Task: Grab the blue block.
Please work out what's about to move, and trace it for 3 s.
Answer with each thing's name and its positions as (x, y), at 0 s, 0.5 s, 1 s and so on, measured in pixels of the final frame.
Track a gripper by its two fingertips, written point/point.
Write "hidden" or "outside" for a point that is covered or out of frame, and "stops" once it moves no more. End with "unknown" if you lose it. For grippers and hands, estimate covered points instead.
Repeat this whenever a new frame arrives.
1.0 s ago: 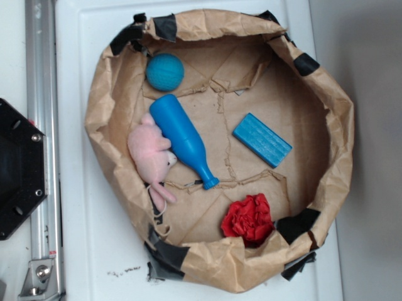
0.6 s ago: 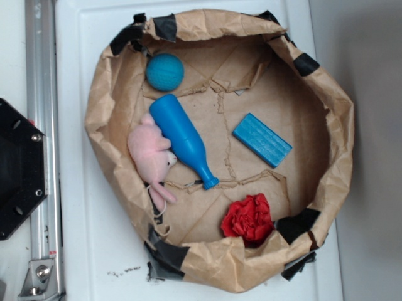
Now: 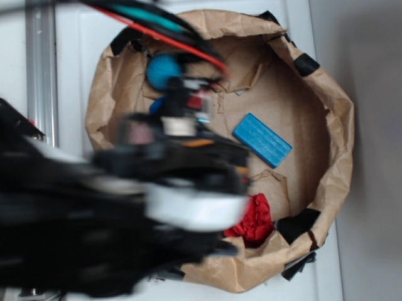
blue rectangular block: (262, 140) (262, 140) (262, 140) (249, 136) (244, 134) (230, 128) (205, 121)
red crumpled paper: (248, 220) (249, 220) (251, 218) (237, 234) (259, 225) (251, 220) (246, 218)
robot's right gripper: (189, 98)/(197, 179) (274, 77)/(262, 140) (306, 96)/(288, 150) (275, 116)/(253, 166) (258, 115)/(236, 163) (259, 119)/(256, 155) (206, 105)/(215, 138)

